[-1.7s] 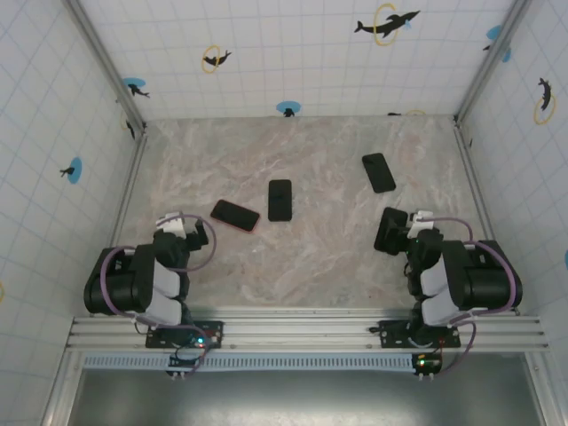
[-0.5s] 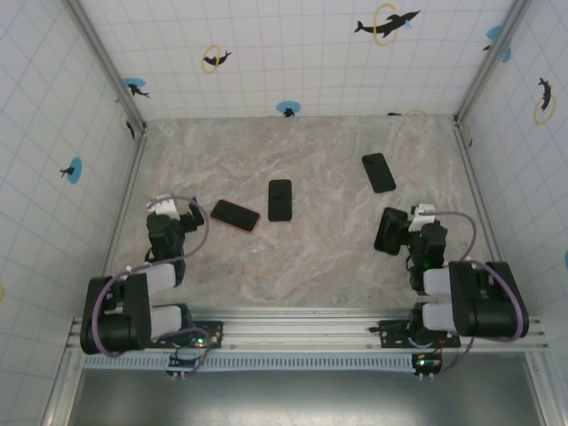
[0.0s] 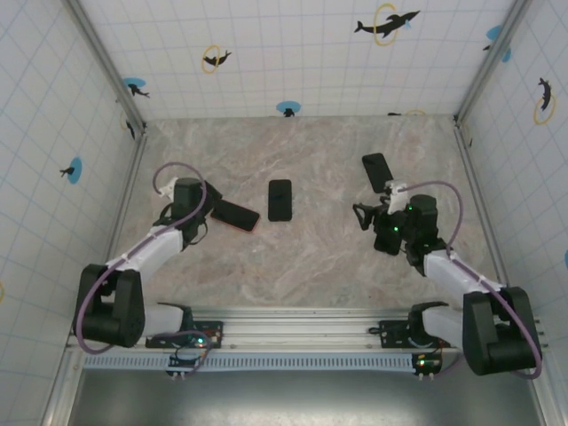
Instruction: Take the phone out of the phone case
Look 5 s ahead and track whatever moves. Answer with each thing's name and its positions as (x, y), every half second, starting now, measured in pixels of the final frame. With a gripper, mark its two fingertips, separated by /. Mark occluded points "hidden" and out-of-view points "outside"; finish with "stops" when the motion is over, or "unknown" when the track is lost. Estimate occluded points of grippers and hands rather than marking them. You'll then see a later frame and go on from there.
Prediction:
black phone with purple edge: (235, 215) (235, 215) (235, 215) (235, 215) (235, 215) (235, 215) (233, 218) (232, 220) (235, 218) (243, 205) (259, 199)
pink phone case: (235, 216) (235, 216) (235, 216) (235, 216) (235, 216) (235, 216) (233, 219) (232, 221) (235, 219) (243, 206) (260, 199)
robot's left gripper: (191, 209)/(211, 188) (215, 219)/(231, 194) (218, 224)/(235, 201) (219, 224)/(235, 204) (224, 226)/(241, 207) (223, 230)/(239, 208) (221, 231)/(234, 208) (222, 231)/(232, 212) (222, 226)/(235, 208) (231, 210)/(248, 193) (248, 204)/(266, 188)
robot's right gripper: (354, 206)/(379, 199) (317, 224)/(337, 211) (313, 228)/(333, 215) (312, 229)/(333, 218) (312, 224)/(332, 215) (316, 221)/(334, 213) (320, 220)/(336, 214) (321, 218)/(336, 213) (308, 226)/(322, 222) (281, 226)/(296, 225) (271, 218)/(275, 217)

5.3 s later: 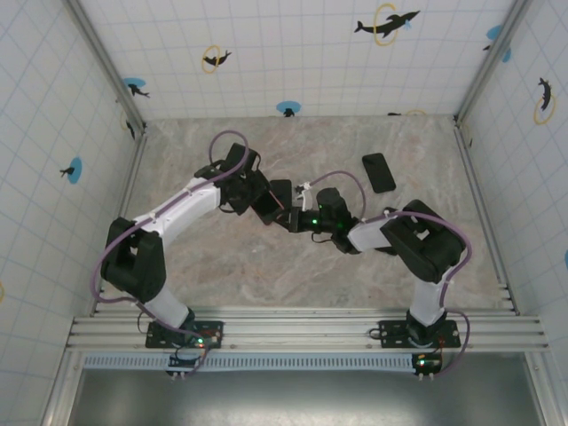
black phone with purple edge: (261, 198) (275, 178) (282, 165) (289, 153) (295, 144) (289, 138) (292, 136) (292, 139) (293, 139) (294, 143) (294, 147)
pink phone case: (262, 198) (275, 178) (282, 166) (289, 154) (295, 144) (289, 138) (292, 136) (292, 139) (293, 139) (294, 144) (294, 148)
robot's left gripper: (249, 204)/(268, 188) (253, 182)/(275, 163) (270, 152)/(279, 140) (286, 138)/(288, 133) (289, 133)/(289, 132) (282, 128)/(282, 126) (283, 127)/(283, 125) (284, 131)/(284, 130) (284, 132)/(284, 130) (285, 135)/(285, 133) (291, 135)/(291, 134)
robot's right gripper: (271, 217)/(272, 217) (282, 197)/(283, 197) (303, 171)/(303, 172) (302, 169)/(302, 170) (301, 169)/(301, 170) (302, 173)/(304, 174) (300, 174)/(302, 175) (298, 170)/(299, 170) (296, 169)/(297, 169) (297, 174)/(298, 174) (310, 182)/(315, 176)

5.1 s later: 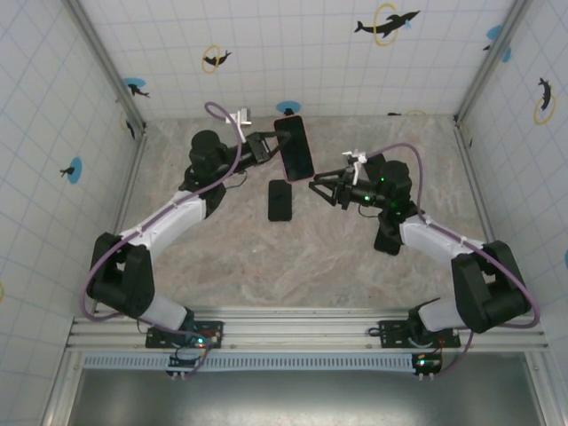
black phone with purple edge: (294, 148) (290, 155) (290, 159) (289, 159) (287, 156) (288, 155) (289, 156) (290, 156) (291, 155) (293, 156) (298, 156)
robot's left gripper: (289, 136)/(290, 135) (288, 141)/(288, 142) (289, 144)/(290, 145) (289, 145)/(289, 146) (286, 142)/(286, 143) (288, 143)/(288, 144) (290, 145)/(290, 145) (286, 139)/(286, 138) (286, 144)/(285, 142) (287, 145)/(287, 143) (288, 153)/(288, 145)
robot's right gripper: (310, 184)/(314, 178) (300, 187)/(301, 181) (298, 192)/(298, 189) (297, 193)/(297, 190) (297, 189)/(297, 186) (297, 182)/(297, 180) (298, 178)/(299, 171) (301, 174)/(303, 170) (302, 172)/(302, 173) (303, 170)/(303, 171) (308, 171)/(308, 172)

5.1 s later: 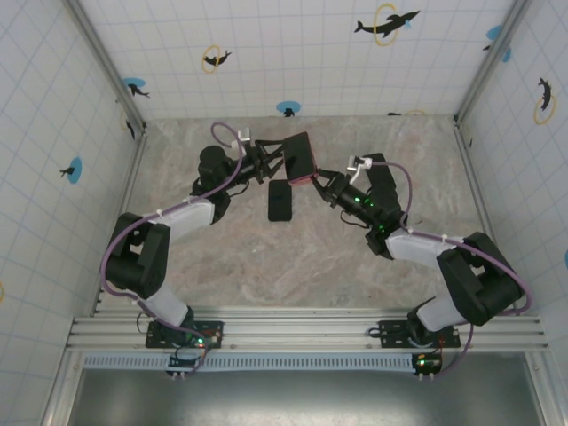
black phone with purple edge: (299, 156) (304, 152) (309, 148) (310, 147) (309, 144) (307, 137) (290, 143) (249, 160) (218, 179) (210, 188) (208, 191)
pink phone case: (300, 159) (305, 154) (310, 151) (311, 150) (310, 149) (308, 145) (314, 140) (300, 150) (269, 166) (253, 176) (247, 183)
robot's left gripper: (288, 155)/(287, 144) (279, 163)/(281, 146) (296, 178)/(296, 165) (305, 172)/(304, 159) (304, 163)/(303, 156) (305, 152)/(305, 150) (296, 159)/(296, 158) (241, 169)/(241, 168) (212, 192)/(212, 190) (206, 198)/(206, 197) (206, 201)/(206, 197)
robot's right gripper: (309, 170)/(309, 171) (312, 165)/(312, 166) (317, 162)/(317, 163) (315, 162)/(316, 163) (313, 161)/(313, 162) (311, 156)/(312, 156) (319, 155)/(320, 156) (303, 161)/(304, 163) (273, 179)/(274, 180) (254, 189)/(256, 190) (252, 194)/(253, 195)

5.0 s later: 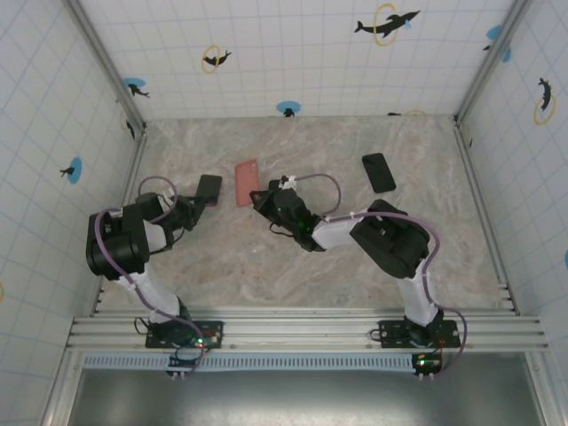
pink phone case: (247, 183) (243, 189) (241, 193) (240, 195) (235, 195) stops
robot's left gripper: (206, 201)/(206, 197) (204, 210)/(205, 198) (200, 209)/(204, 194) (198, 211)/(204, 195) (196, 212)/(202, 195) (194, 214)/(201, 196) (192, 217)/(200, 198) (189, 212)/(197, 193) (208, 215)/(217, 195) stops
robot's right gripper: (252, 194)/(253, 195) (249, 198)/(250, 199) (245, 203)/(247, 204) (244, 204)/(245, 205) (240, 204)/(241, 205) (236, 204)/(240, 207) (228, 198)/(241, 204) (236, 197)/(260, 198) (271, 197)/(301, 197) (264, 198)/(292, 197) (268, 193)/(291, 193)

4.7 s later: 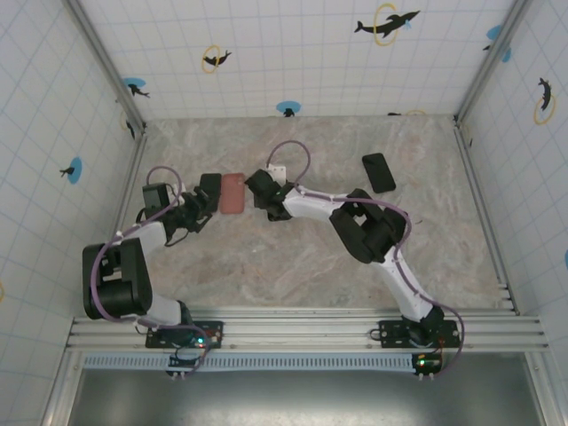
black phone in black case: (280, 201) (280, 201) (285, 205) (299, 213) (296, 206) (291, 200) (290, 198) (291, 188) (292, 164) (292, 156) (293, 153)
robot's left gripper: (211, 214)/(219, 194) (212, 215)/(220, 195) (213, 217)/(221, 197) (218, 213)/(227, 195) (240, 201)/(251, 191) (266, 183)/(274, 179) (278, 182)/(282, 181) (283, 175)/(285, 174) (278, 146)/(278, 145) (274, 142)/(274, 140) (275, 140)/(275, 138)
robot's right gripper: (264, 194)/(290, 193) (270, 194)/(292, 195) (276, 200)/(298, 201) (290, 210)/(313, 209) (286, 203)/(307, 200) (279, 195)/(299, 190) (277, 195)/(297, 190) (281, 195)/(304, 187) (309, 201)/(319, 201) (304, 187)/(306, 188) (302, 182)/(302, 182)

